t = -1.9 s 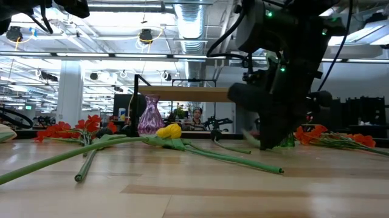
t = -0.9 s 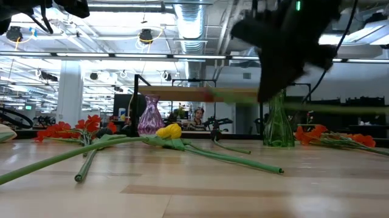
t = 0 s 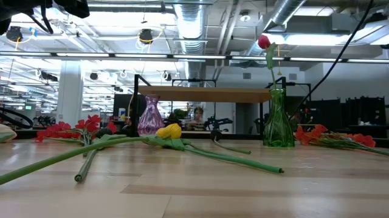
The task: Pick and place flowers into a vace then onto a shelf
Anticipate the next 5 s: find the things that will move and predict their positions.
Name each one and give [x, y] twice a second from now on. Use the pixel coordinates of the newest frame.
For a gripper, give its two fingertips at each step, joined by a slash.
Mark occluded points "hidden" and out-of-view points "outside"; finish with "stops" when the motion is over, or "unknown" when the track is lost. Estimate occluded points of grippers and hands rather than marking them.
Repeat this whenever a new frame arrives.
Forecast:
dark red tulip: hidden hidden hidden [275, 2] [273, 5] [270, 11] [263, 26] [261, 33] [260, 36] [260, 42] [262, 52]
robot's right gripper: outside outside outside outside outside [269, 6]/[269, 6] [261, 16]/[261, 16] [258, 23]/[258, 23] [258, 25]/[258, 25] [258, 37]/[258, 37] [258, 38]/[259, 39]

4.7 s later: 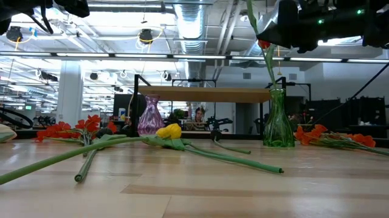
dark red tulip: [261, 44] [262, 58] [264, 71] [264, 74] stops
robot's left gripper: outside outside outside outside outside outside outside outside [177, 16]/[178, 10] [225, 35]/[228, 29] [245, 46]/[249, 40]
robot's right gripper: [258, 37]/[258, 37] [256, 44]/[259, 46] [257, 46]/[259, 48] [258, 47]/[260, 49] [262, 49]/[265, 50] [262, 46]/[265, 47] [275, 19]/[274, 24] [288, 11]/[285, 18] [288, 11]/[285, 17] [288, 9]/[285, 13] outside

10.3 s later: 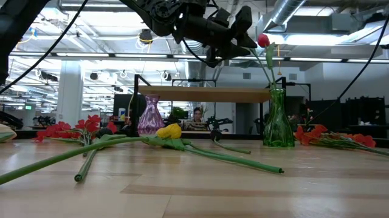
dark red tulip: [264, 74] [265, 74] [266, 74] [266, 74] [266, 74] [266, 74] [267, 74] [267, 74] [266, 73] [265, 67] [265, 66]
robot's left gripper: [250, 51]/[256, 46] [252, 49]/[255, 47] [254, 48]/[254, 48] [255, 48]/[255, 48] [252, 51]/[257, 46] [251, 50]/[257, 45] [251, 50]/[257, 45] [259, 60]/[266, 56] [259, 61]/[265, 57] [265, 58]/[265, 58] [267, 59]/[268, 58]

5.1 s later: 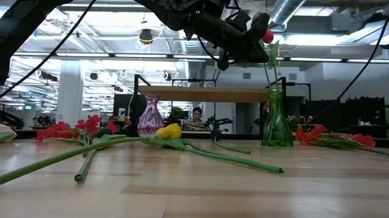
dark red tulip: [266, 67] [271, 68] [272, 73] stops
robot's left gripper: [267, 59]/[268, 58] [269, 58]/[273, 55] [267, 66]/[275, 61] [258, 21]/[265, 13] outside outside [133, 57]/[132, 42] [147, 93]/[152, 85] [128, 112]/[134, 106] [128, 118]/[137, 110] [132, 128]/[141, 120]
robot's right gripper: outside outside outside outside outside outside/[245, 2] outside/[252, 1] [252, 7]/[251, 10] stops

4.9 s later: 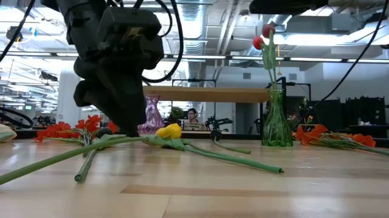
yellow tulip: [100, 146] [100, 146] [115, 146] [131, 145] [132, 124] [114, 69] [95, 15] hidden [190, 6] [205, 7] [212, 8]
black tulip: [215, 152] [215, 152] [218, 152] [222, 151] stops
robot's left gripper: [130, 131]/[139, 123] [135, 128]/[144, 120] [132, 150]/[141, 143] [136, 148]/[142, 144] [134, 130]/[134, 129] [136, 29]/[136, 29] outside outside outside outside outside
robot's right gripper: [251, 8]/[250, 10] [251, 8]/[250, 10] [251, 7]/[250, 10] [251, 8]/[250, 10] [251, 8]/[250, 10] [251, 7]/[250, 9] outside outside outside outside outside

